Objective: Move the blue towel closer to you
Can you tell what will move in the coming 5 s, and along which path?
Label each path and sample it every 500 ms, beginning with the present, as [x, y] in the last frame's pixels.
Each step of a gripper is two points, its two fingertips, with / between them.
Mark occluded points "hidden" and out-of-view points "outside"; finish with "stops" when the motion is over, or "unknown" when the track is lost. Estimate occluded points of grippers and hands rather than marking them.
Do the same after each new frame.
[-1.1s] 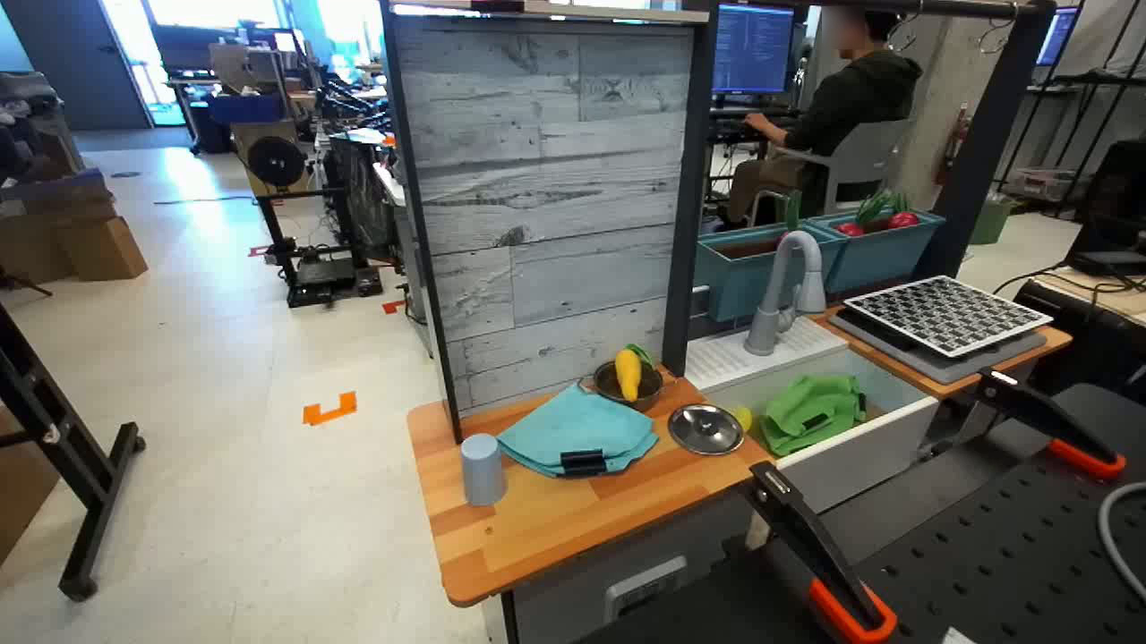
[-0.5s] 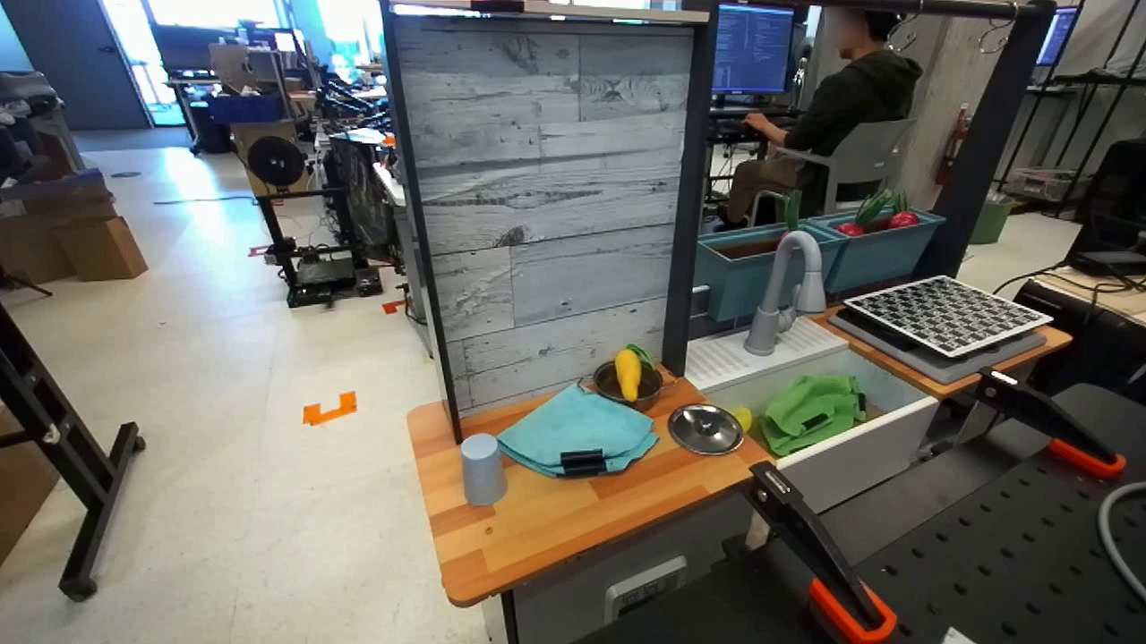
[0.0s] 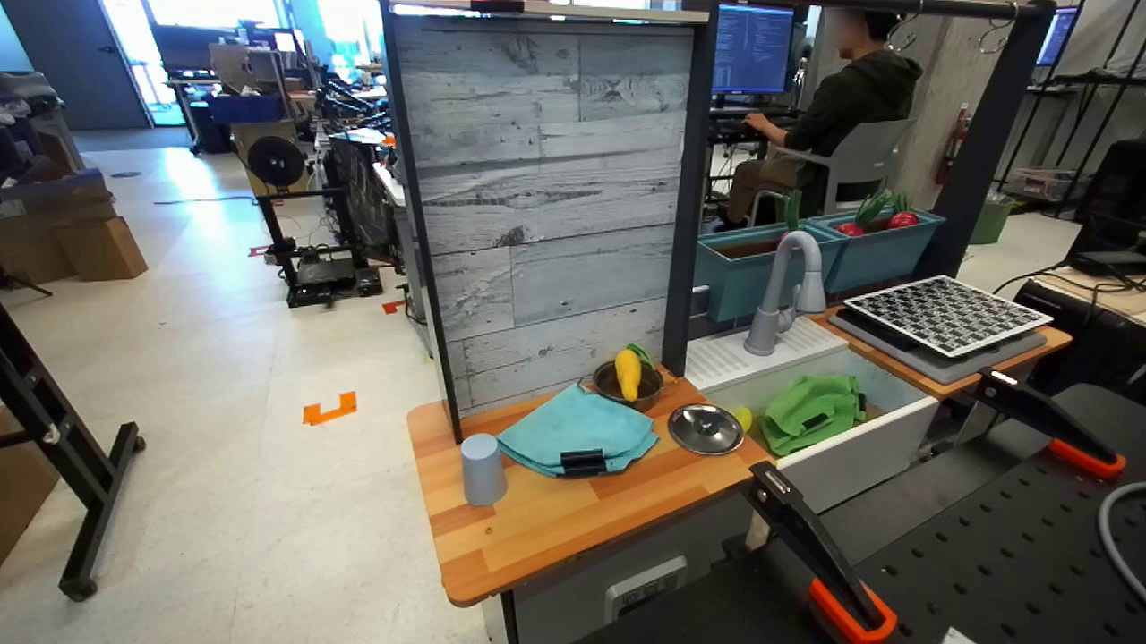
gripper: outside outside outside [852, 147]/[769, 154] [716, 270]/[644, 284] [635, 347]/[568, 360] [603, 387]/[540, 401] [597, 412]/[536, 427] [601, 428]/[541, 446] [600, 427]/[540, 450] [596, 433]/[537, 462]

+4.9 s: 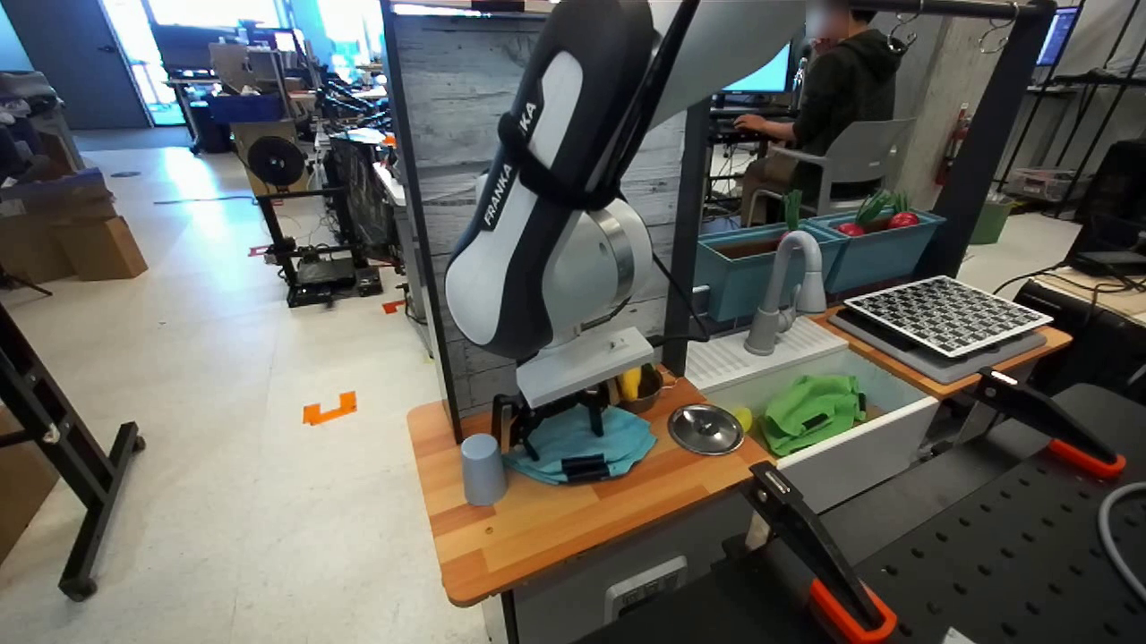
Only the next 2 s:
blue towel: [580, 444] [584, 446] [591, 458] [622, 483] [632, 487]
gripper: [596, 433]/[537, 461] [597, 440]/[538, 469] [605, 457]/[546, 486] [639, 479]/[579, 511] [654, 461]/[593, 490]

